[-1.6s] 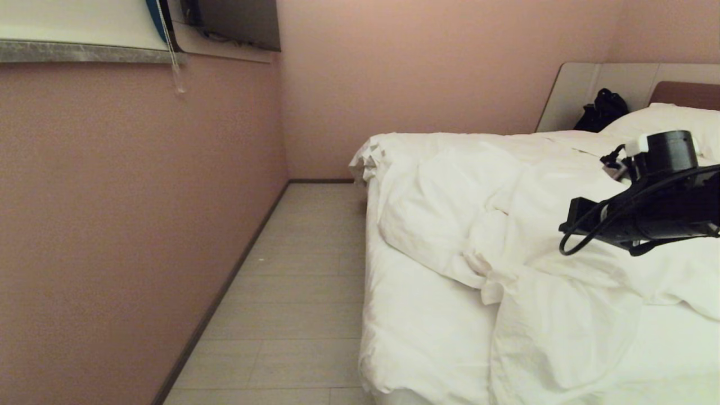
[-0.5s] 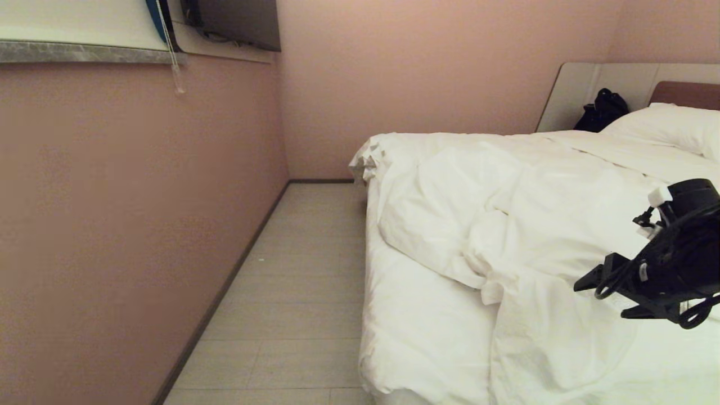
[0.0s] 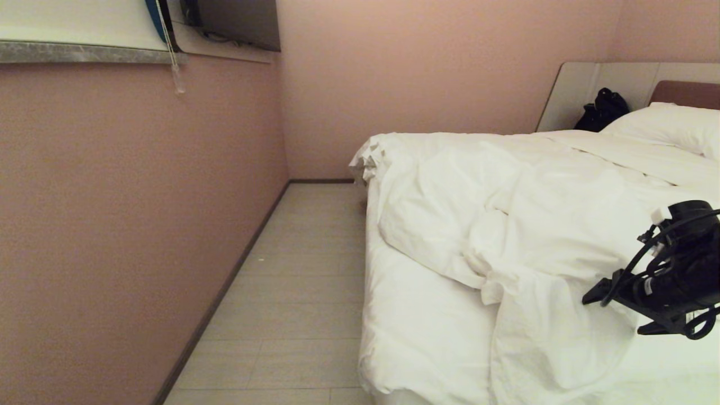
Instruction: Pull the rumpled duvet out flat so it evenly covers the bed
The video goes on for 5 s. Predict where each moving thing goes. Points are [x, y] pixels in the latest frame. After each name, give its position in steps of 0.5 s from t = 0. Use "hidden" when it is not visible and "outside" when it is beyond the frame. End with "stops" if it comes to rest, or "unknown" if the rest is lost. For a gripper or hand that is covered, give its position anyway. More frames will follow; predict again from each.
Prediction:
robot's right gripper: [624, 312] [644, 317] [634, 334] [645, 329] [651, 337] [644, 341] [633, 334] [623, 335] [601, 330] [576, 320] [549, 304]

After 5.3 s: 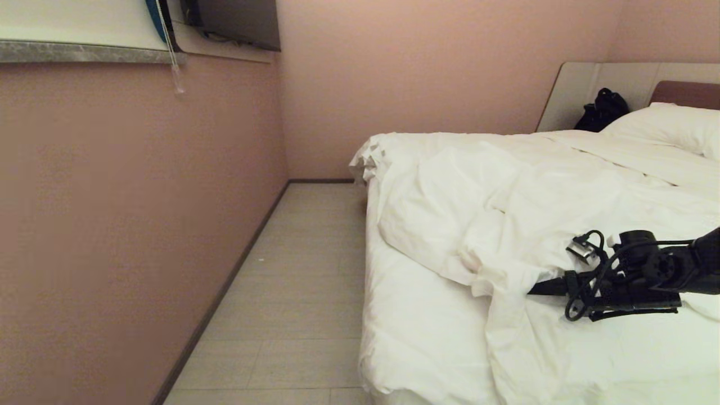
white duvet: [546, 240] [544, 238] [539, 239] [534, 240] [530, 242] [527, 244] [525, 247] [520, 244] [518, 242] [513, 242] [512, 245]
robot's right gripper: [543, 296] [534, 285] [508, 270] [482, 259] [480, 259] [470, 271] [445, 289] [404, 252] [399, 221] [380, 206] [352, 219]

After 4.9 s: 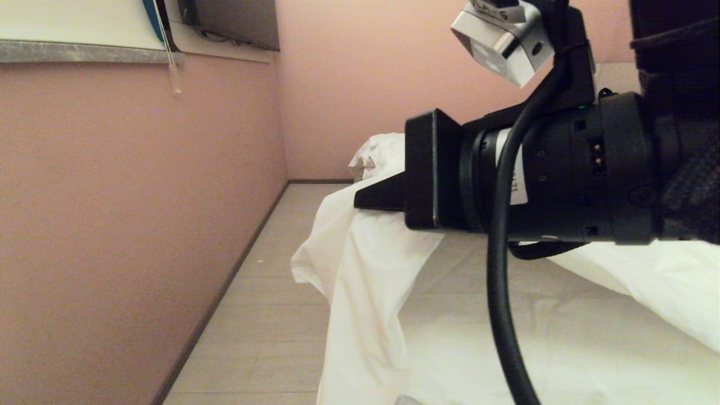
white duvet: [512, 243] [512, 249] [513, 255] [515, 260] [517, 266] [519, 268] [523, 270] stops
robot's right gripper: [363, 208] [334, 258] [299, 308] [288, 328] [287, 335] [304, 345] [350, 290] [393, 268] [466, 226] [541, 301] [664, 309]

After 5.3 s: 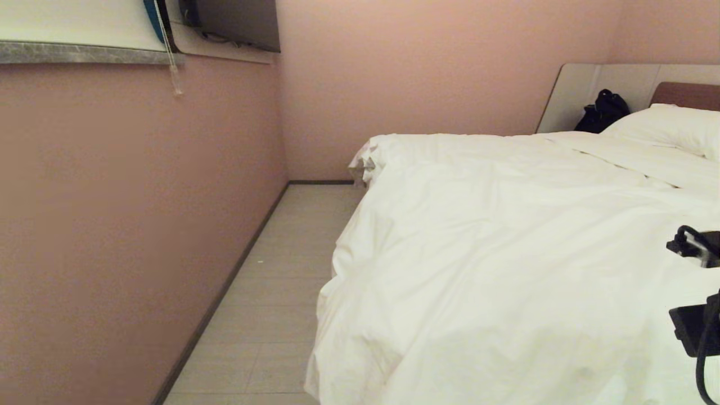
robot's right gripper: [694, 330] [716, 346] [700, 346] [691, 344] [680, 337] [665, 334] [634, 330] [626, 336] [623, 338] [626, 338] [651, 350]

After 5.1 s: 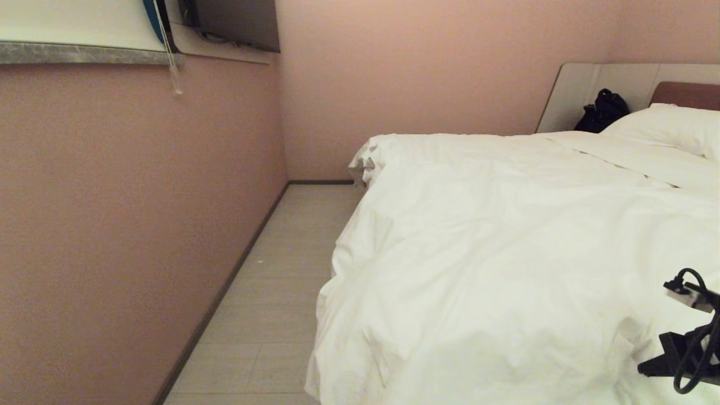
robot's right gripper: [660, 368] [678, 396] [650, 316] [615, 312] [647, 343] [687, 380] [672, 329] [637, 287] [609, 292] [597, 320] [595, 360]

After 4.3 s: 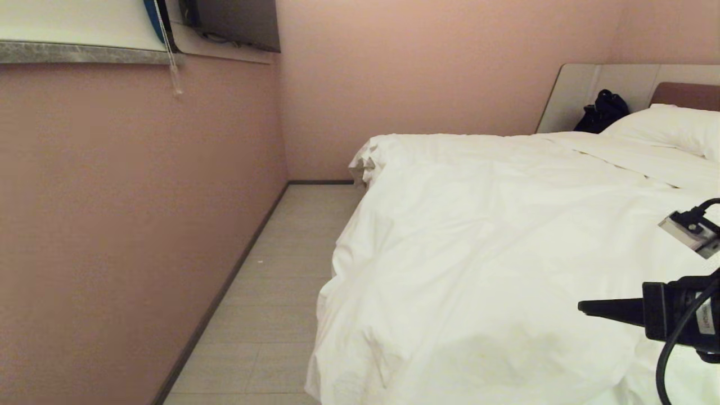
robot's right gripper: [602, 308] [594, 352] [595, 359] [600, 333] [639, 300] [714, 308] outside outside outside stops

